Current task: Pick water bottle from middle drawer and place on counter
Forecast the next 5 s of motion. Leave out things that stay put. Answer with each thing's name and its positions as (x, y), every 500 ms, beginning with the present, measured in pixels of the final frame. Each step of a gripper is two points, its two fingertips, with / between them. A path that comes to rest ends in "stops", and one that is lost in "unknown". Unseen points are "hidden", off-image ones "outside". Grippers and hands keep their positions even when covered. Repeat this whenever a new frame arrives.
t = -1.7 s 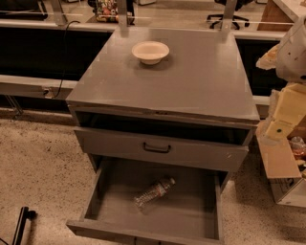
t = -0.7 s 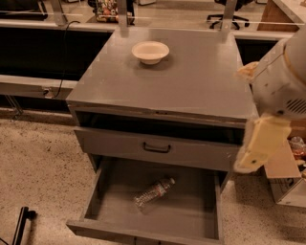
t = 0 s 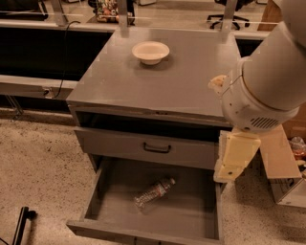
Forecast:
robot gripper with yellow fingers: (209, 85)/(217, 181) (204, 126)/(218, 207) (195, 142)/(214, 216) (180, 154)/(203, 225) (162, 166)/(190, 235) (158, 167)/(187, 234) (151, 171)/(181, 231) (145, 176)/(176, 229) (142, 175)/(174, 223) (147, 174)/(177, 216) (149, 176)/(177, 213)

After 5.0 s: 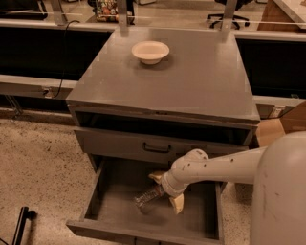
clear plastic water bottle: (154, 193) (154, 193) (160, 200) (165, 196) (169, 199) (172, 204) (172, 212) (171, 174) (168, 147) (172, 129) (183, 98)
robot gripper with yellow fingers: (149, 176)/(177, 213) (147, 183)/(170, 215) (150, 191)/(164, 213) (156, 190)/(166, 209) (160, 192)/(169, 211) (163, 197)/(171, 216) (162, 205)/(172, 223) (160, 169)/(170, 184) (157, 142)/(167, 158) (162, 123)/(172, 140) (173, 91)/(184, 111)

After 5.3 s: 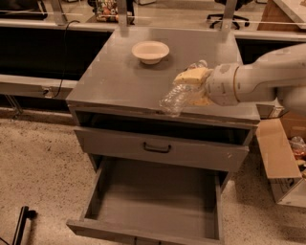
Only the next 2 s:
clear plastic water bottle: (183, 89) (189, 89) (190, 83) stops
robot gripper with yellow fingers: (174, 81)/(186, 101) (177, 82)/(189, 100) (179, 77)/(190, 94) (178, 77)/(190, 95) (176, 77)/(189, 97)

